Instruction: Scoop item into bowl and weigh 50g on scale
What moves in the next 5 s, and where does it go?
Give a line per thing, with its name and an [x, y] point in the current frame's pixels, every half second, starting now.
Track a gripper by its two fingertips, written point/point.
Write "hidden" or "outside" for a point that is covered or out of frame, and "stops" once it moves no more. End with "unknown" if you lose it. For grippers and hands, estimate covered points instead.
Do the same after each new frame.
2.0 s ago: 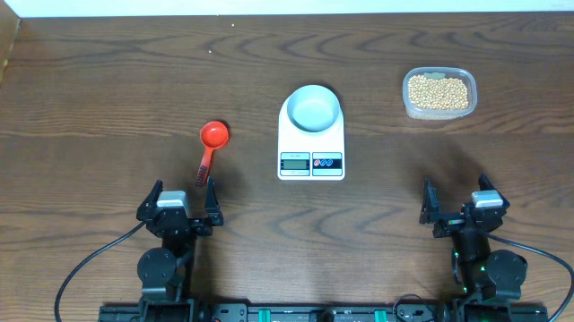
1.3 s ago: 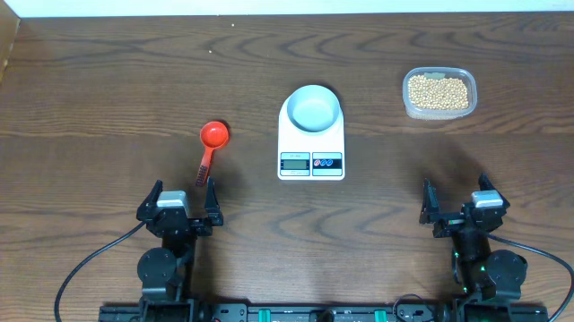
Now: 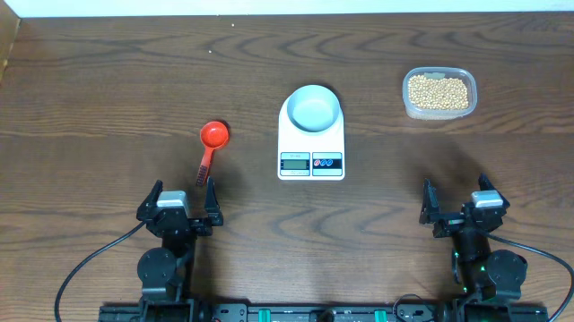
robot's left gripper: [163, 181]/[209, 181] [163, 181]/[209, 181] [163, 181]/[209, 181] [163, 181]/[209, 181] [163, 181]/[209, 181] [167, 181]/[213, 182] [173, 164]/[219, 168] [176, 122]/[221, 125] [168, 110]/[210, 111] [184, 116]/[209, 121] [194, 129]/[209, 131]

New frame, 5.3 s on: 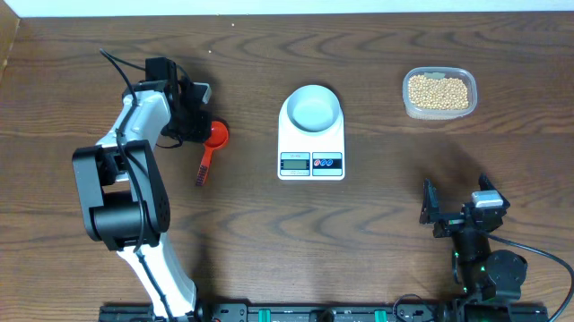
red measuring scoop: [212, 148] [212, 145] [214, 145] [214, 123] [232, 100] [256, 79] [272, 75] [278, 73] [285, 75] [293, 77] [301, 81]
robot's left gripper: [199, 131]/[206, 132] [205, 126]/[208, 127] [208, 130]/[211, 130] [207, 120]/[208, 120] [197, 80]/[198, 78] [243, 84]/[244, 83] [262, 77]/[263, 76] [267, 76]/[267, 74] [262, 75]/[263, 73] [281, 81]/[282, 80] [294, 87]/[294, 86]
robot's right gripper: [427, 181]/[478, 176] [427, 181]/[478, 176] [427, 181]/[478, 176] [427, 181]/[478, 176] [427, 181]/[478, 176] [428, 179]/[480, 174] [410, 181]/[456, 161] [390, 143]/[419, 114] [378, 117]/[389, 107] [326, 111]/[337, 107] [323, 99]/[330, 99]

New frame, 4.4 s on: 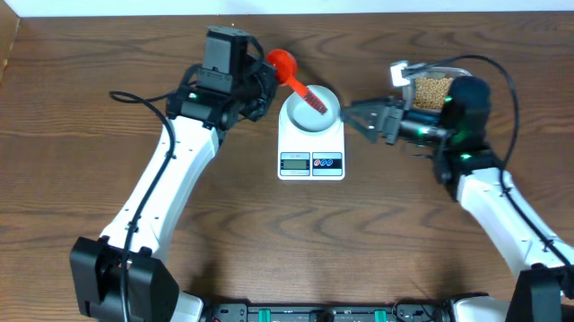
red measuring scoop: [291, 76] [300, 80] [308, 84] [313, 87] [313, 87] [319, 85] [350, 79] [380, 72] [400, 72] [420, 72] [433, 72]
robot's left gripper: [279, 80]/[279, 79] [290, 85]/[290, 83] [298, 91]/[298, 90] [298, 91]/[298, 90] [298, 91]/[298, 90] [297, 93]/[299, 88] [292, 102]/[303, 83] [291, 98]/[311, 94] [301, 128]/[303, 128] [319, 174]/[320, 174] [319, 168]/[320, 169]
robot's right gripper: [336, 112]/[346, 106] [323, 100]/[331, 100] [325, 98]/[329, 98] [318, 101]/[323, 101] [321, 99]/[324, 99] [323, 98]/[323, 98] [332, 95]/[332, 95] [387, 84]/[387, 84] [422, 79]/[422, 79] [434, 73]/[434, 73] [437, 78]/[437, 78]

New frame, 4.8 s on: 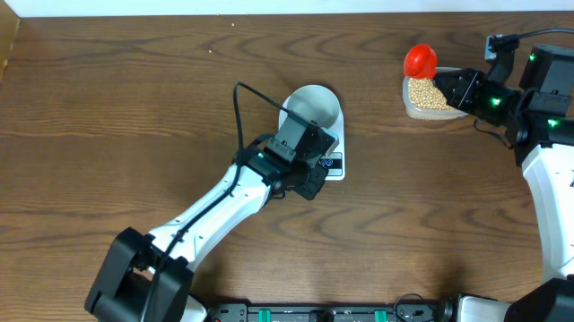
robot's left gripper: [319, 172]/[320, 173] [319, 163]/[320, 164] [317, 159]/[318, 160] [318, 157]/[319, 157] [318, 158]/[319, 158] [317, 160]/[318, 160] [318, 159]/[319, 160] [318, 158]/[319, 159] [318, 136]/[319, 137] [312, 136]/[313, 137] [308, 144]/[309, 145]

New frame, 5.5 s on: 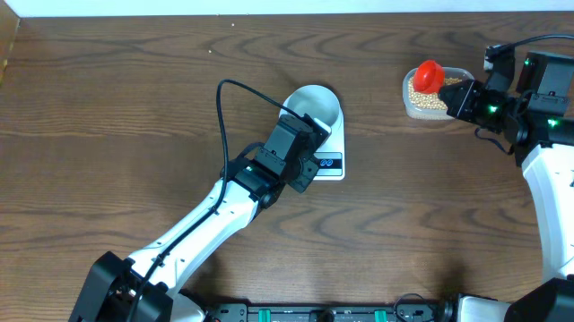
robot's left gripper: [308, 152]/[309, 153] [310, 157]/[311, 158] [312, 155]/[313, 156] [316, 156]/[317, 157] [317, 156]/[318, 157] [318, 157]/[319, 158] [322, 159]/[323, 160] [321, 161]/[322, 162] [318, 159]/[319, 160] [317, 158]/[318, 159] [312, 133]/[313, 134]

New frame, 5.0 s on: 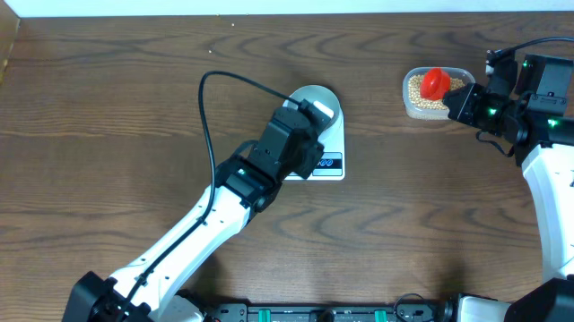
red measuring scoop: [445, 90] [445, 90] [445, 90] [445, 90] [445, 90] [445, 90] [445, 90] [444, 94] [460, 98] [465, 87] [458, 87]
robot's left gripper: [312, 133]/[313, 134] [297, 158]/[299, 159] [296, 161]/[297, 162] [285, 166]/[287, 167] [281, 161]/[291, 166] [271, 156]/[302, 170] stops
robot's right gripper: [446, 96]/[446, 96] [446, 96]/[446, 96] [446, 96]/[446, 96] [446, 96]/[446, 96] [446, 96]/[446, 96] [446, 96]/[446, 96] [446, 97]/[446, 97] [445, 100]/[445, 100] [463, 99]/[463, 99] [472, 85]/[472, 85] [458, 90]/[458, 90]

